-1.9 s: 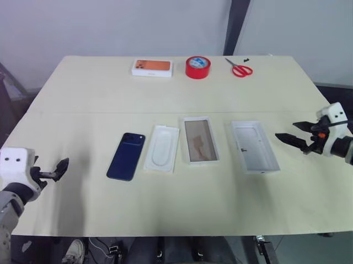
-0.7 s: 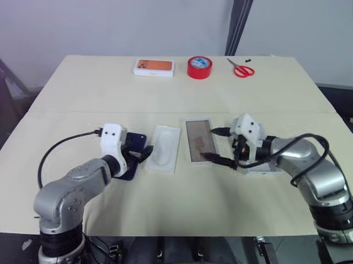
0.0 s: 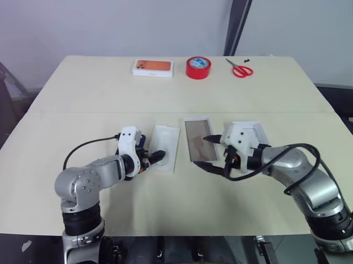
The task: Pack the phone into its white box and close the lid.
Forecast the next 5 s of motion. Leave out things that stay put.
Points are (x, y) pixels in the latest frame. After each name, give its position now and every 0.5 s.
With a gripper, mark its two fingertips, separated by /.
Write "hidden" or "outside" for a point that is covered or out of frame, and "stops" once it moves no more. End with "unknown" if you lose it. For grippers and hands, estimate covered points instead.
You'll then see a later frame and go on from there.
white insert tray: (163, 148) (167, 144) (151, 123) (164, 132) (177, 141) (184, 149) stops
white box base with brown interior: (202, 140) (203, 141) (199, 151) (193, 151) (187, 151) (184, 151) stops
left gripper: (165, 152)/(153, 157) (157, 146)/(156, 156) (141, 128)/(140, 135) (155, 136)/(153, 143) (168, 143)/(166, 150) (170, 148)/(162, 152) (147, 150)/(134, 147) (132, 153)/(116, 145) (124, 149)/(114, 148) (122, 149)/(113, 153) (129, 154)/(122, 158)
right gripper: (193, 162)/(202, 139) (197, 172)/(202, 148) (192, 176)/(195, 172) (197, 168)/(200, 157) (201, 159)/(206, 143) (197, 152)/(201, 137) (185, 144)/(187, 137) (174, 140)/(175, 137) (160, 143)/(161, 141) (141, 148)/(142, 145) (135, 155)/(136, 152)

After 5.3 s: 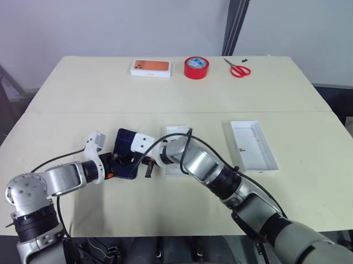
dark blue phone: (126, 153) (126, 154) (129, 153) (152, 148) (179, 148) (180, 151) (182, 150) (182, 151) (194, 154) (215, 159) (226, 162)
white insert tray: (181, 150) (181, 150) (180, 150) (181, 150) (182, 150) (183, 150) (183, 150) (183, 150) (195, 153) (215, 159) (226, 162)
white box base with brown interior: (181, 151) (181, 151) (180, 151) (181, 151) (182, 151) (183, 151) (183, 151) (183, 151) (195, 154) (215, 159) (226, 163)
white box lid with blue phone picture: (254, 146) (253, 146) (252, 145) (253, 146) (255, 147) (256, 147) (256, 147) (256, 147) (260, 149) (267, 151) (268, 152)
left gripper: (133, 156)/(127, 161) (130, 153)/(125, 158) (128, 150)/(125, 155) (146, 146)/(144, 151) (175, 143)/(173, 147) (185, 142)/(181, 146) (181, 143)/(177, 146) (162, 150)/(159, 152) (170, 156)/(168, 158) (196, 161)/(195, 163) (206, 162)/(205, 164)
right gripper: (131, 159)/(132, 156) (140, 153)/(141, 150) (157, 144)/(158, 141) (182, 139)/(183, 137) (197, 143)/(198, 141) (196, 144)/(197, 142) (191, 151)/(192, 150) (194, 153)/(195, 151) (209, 154)/(210, 152) (225, 159)/(227, 157) (236, 162)/(238, 156)

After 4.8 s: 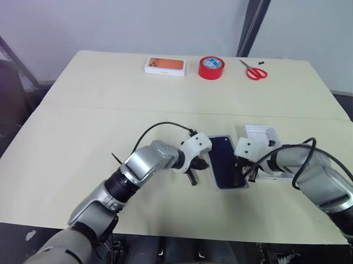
dark blue phone: (226, 162) (225, 161) (223, 161) (222, 160) (220, 160) (220, 160) (220, 160) (220, 160) (222, 161) hidden hidden
white box lid with blue phone picture: (269, 152) (266, 151) (264, 149) (260, 143) (242, 112) (181, 146) (206, 153) (206, 153) (212, 154) (226, 160) (225, 159)
left gripper: (208, 164)/(207, 167) (203, 157)/(202, 159) (197, 150)/(196, 152) (189, 154)/(188, 155) (167, 133)/(166, 134) (164, 130)/(163, 133) (204, 144)/(202, 146) (175, 132)/(174, 134) (194, 155)/(192, 157) (206, 161)/(205, 162) (206, 160)/(205, 162)
right gripper: (235, 163)/(236, 160) (238, 160)/(241, 151) (240, 157)/(245, 142) (239, 152)/(242, 135) (234, 119)/(238, 119) (178, 150)/(183, 152) (216, 139)/(216, 135) (231, 144)/(232, 141) (227, 148)/(228, 146) (241, 155)/(242, 152) (240, 154)/(241, 152)

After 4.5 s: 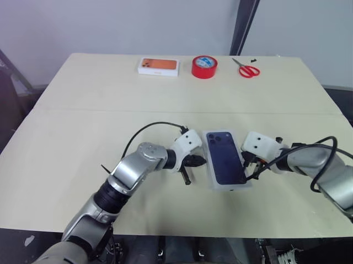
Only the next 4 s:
left gripper: (206, 161)/(205, 162) (206, 160)/(205, 162) (205, 160)/(204, 161) (204, 160)/(203, 162) (205, 161)/(204, 163) (207, 161)/(206, 163) (205, 160)/(204, 162) (217, 147)/(216, 150) (186, 123)/(185, 125)
right gripper: (241, 155)/(242, 152) (240, 154)/(241, 152) (240, 154)/(241, 151) (239, 155)/(240, 152) (239, 157)/(240, 155) (242, 157)/(243, 155) (247, 160)/(248, 158) (239, 178)/(240, 177) (249, 145)/(250, 143)

